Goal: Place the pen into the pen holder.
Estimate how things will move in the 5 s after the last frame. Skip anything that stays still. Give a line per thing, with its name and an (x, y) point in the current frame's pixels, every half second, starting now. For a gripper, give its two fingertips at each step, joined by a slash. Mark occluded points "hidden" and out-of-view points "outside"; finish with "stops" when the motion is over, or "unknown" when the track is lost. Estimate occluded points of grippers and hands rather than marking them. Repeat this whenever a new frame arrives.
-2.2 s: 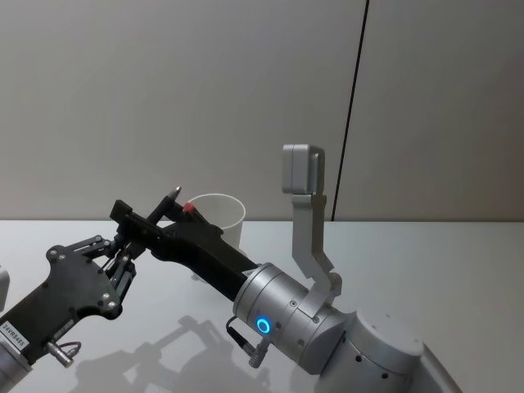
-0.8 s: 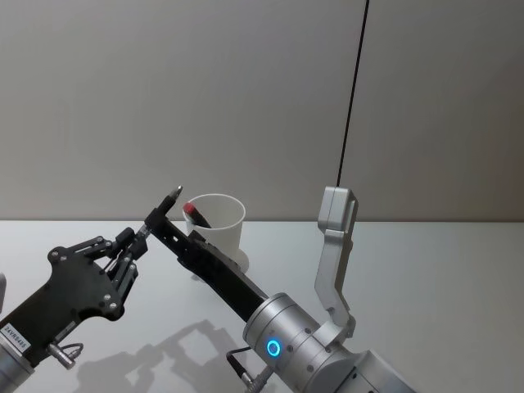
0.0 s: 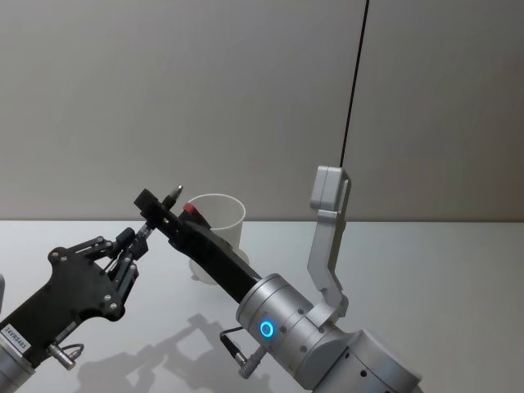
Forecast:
black pen with silver tip: (142, 233) (142, 233) (142, 233) (143, 233) (144, 233) (145, 234) (146, 235) (147, 238) (148, 235) (173, 208) (220, 166)
robot's left gripper: (132, 230)/(140, 237) (132, 230)/(140, 237) (132, 230)/(140, 237) (132, 230)/(140, 237) (132, 230)/(140, 237) (132, 230)/(140, 237) (131, 229)/(139, 236) (126, 221)/(150, 240) (115, 212)/(162, 251) stops
robot's right gripper: (145, 193)/(184, 211) (134, 192)/(175, 209) (130, 194)/(172, 210) (135, 195)/(164, 207) (146, 201)/(156, 204) (148, 202)/(155, 204) (149, 202)/(156, 205) (149, 202)/(155, 205) (148, 202)/(155, 205) (175, 172)/(182, 175) (232, 127)/(239, 131)

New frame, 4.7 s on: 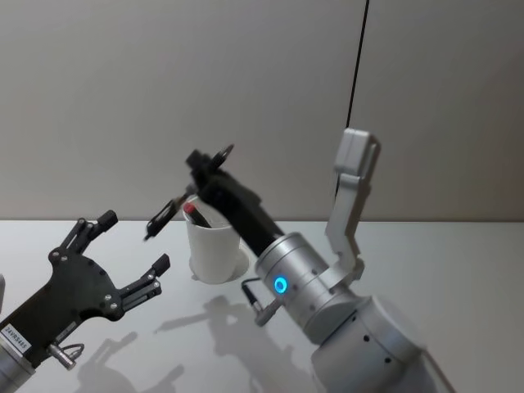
black pen with silver tip: (188, 192) (241, 149) (260, 124) (253, 134) (241, 148) (229, 158) (222, 157) (222, 156) (225, 195) (229, 234) (229, 241)
robot's right gripper: (198, 152)/(204, 155) (251, 113)/(258, 116) (269, 91)/(276, 94) (263, 98)/(270, 101) (245, 114)/(253, 116) (230, 124)/(238, 126) (221, 124)/(229, 124) (219, 122)/(228, 122) (222, 123)/(234, 123) (211, 123)/(246, 122) (203, 124)/(256, 123)

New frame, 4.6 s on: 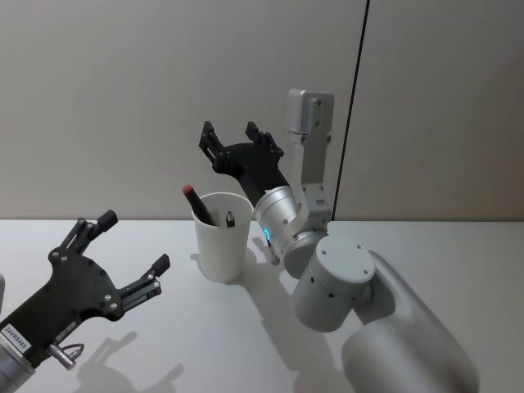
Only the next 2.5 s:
robot's left gripper: (113, 210)/(164, 254) (113, 210)/(164, 254) (113, 210)/(164, 254) (113, 210)/(164, 253) (119, 217)/(172, 253) (120, 228)/(174, 257)
robot's right gripper: (209, 123)/(249, 122) (203, 124)/(256, 123) (226, 144)/(278, 140) (268, 175)/(319, 167) (287, 203)/(339, 193) (312, 241)/(365, 228)

